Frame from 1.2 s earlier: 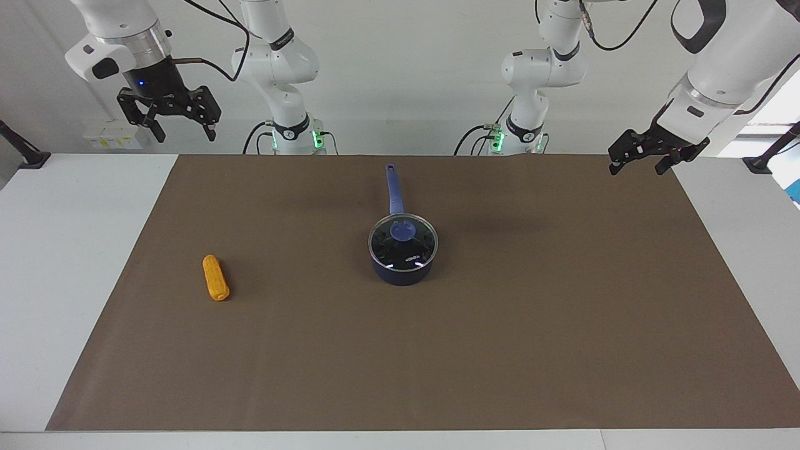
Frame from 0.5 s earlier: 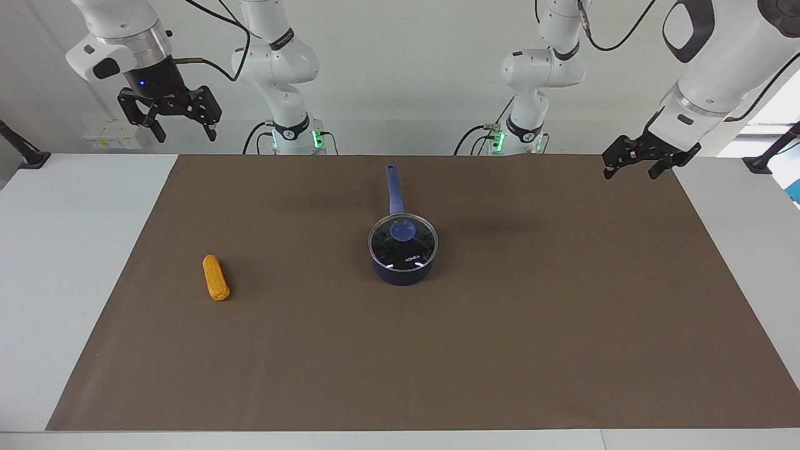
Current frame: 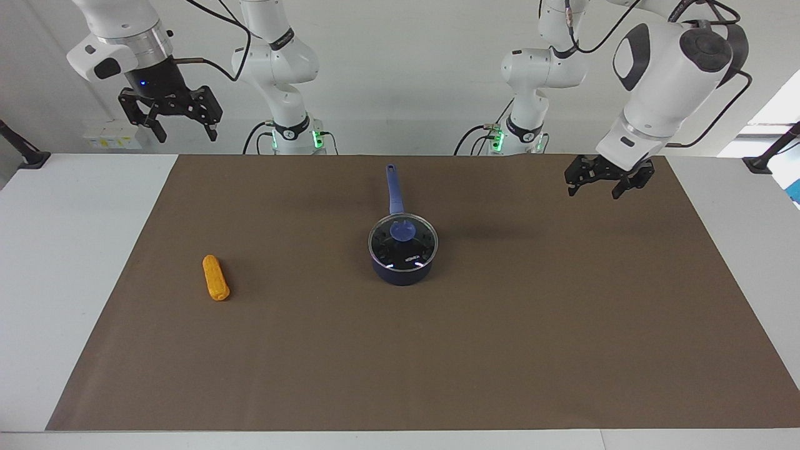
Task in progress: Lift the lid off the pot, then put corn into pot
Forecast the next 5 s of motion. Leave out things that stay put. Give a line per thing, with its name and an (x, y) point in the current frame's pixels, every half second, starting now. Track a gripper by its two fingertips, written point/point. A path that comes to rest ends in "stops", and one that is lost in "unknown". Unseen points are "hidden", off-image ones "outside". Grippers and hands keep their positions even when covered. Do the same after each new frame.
yellow corn cob: (215, 278) (215, 278) (215, 278) (215, 278) (215, 278) (215, 278) (215, 277) (215, 242) (239, 222) (307, 222) (377, 229)
glass lid with blue knob: (402, 241) (402, 241) (402, 241) (402, 241) (402, 241) (402, 241) (402, 241) (406, 240) (429, 246) (468, 261) (510, 276)
robot's left gripper: (574, 193)/(615, 195) (532, 215)/(571, 220) (476, 231)/(513, 233) (428, 232)/(465, 231) (397, 224)/(432, 220) (386, 233)/(420, 229) (390, 234)/(414, 231) (392, 233)/(416, 229) (409, 231)/(434, 227) (461, 252)/(487, 249) (498, 264)/(524, 263)
robot's right gripper: (165, 139)/(212, 138) (190, 176)/(235, 173) (215, 246)/(255, 237) (206, 284)/(242, 268) (198, 291)/(233, 275) (211, 289)/(226, 282) (210, 287)/(225, 280) (210, 249)/(227, 243) (225, 224)/(242, 219) (293, 227)/(310, 223) (371, 233)/(387, 230)

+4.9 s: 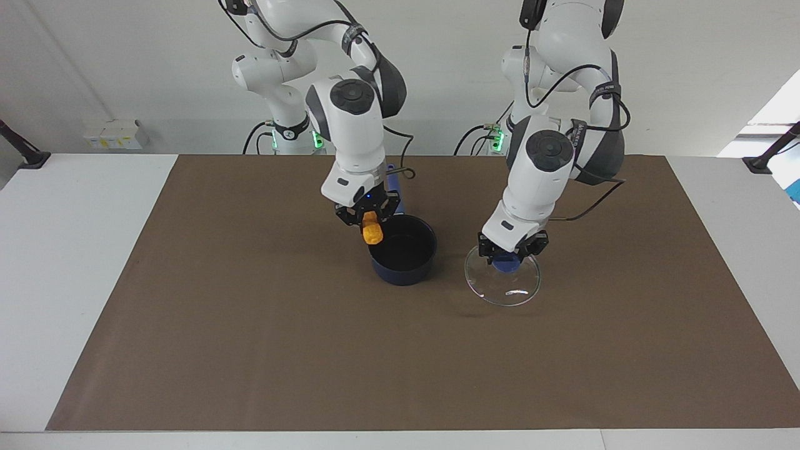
yellow corn cob: (371, 226) (400, 240) (405, 246) (403, 249) (401, 251) stops
glass lid with blue knob: (502, 275) (540, 280) (579, 278) (584, 282) stops
robot's left gripper: (491, 262)/(517, 261) (531, 267)/(557, 269) (572, 265)/(597, 268) (578, 273)/(602, 276) (578, 274)/(614, 279) (578, 270)/(615, 273) (583, 242)/(624, 244) (596, 203)/(637, 204) (600, 179)/(642, 180) (605, 170)/(649, 171) (605, 172)/(649, 173)
robot's right gripper: (361, 231)/(377, 228) (391, 245)/(406, 242) (396, 251)/(411, 248) (395, 254)/(409, 251) (392, 255)/(410, 251) (382, 254)/(418, 247) (331, 227)/(373, 223) (271, 192)/(315, 189) (212, 184)/(257, 183) (179, 149)/(224, 149) (170, 126)/(217, 126)

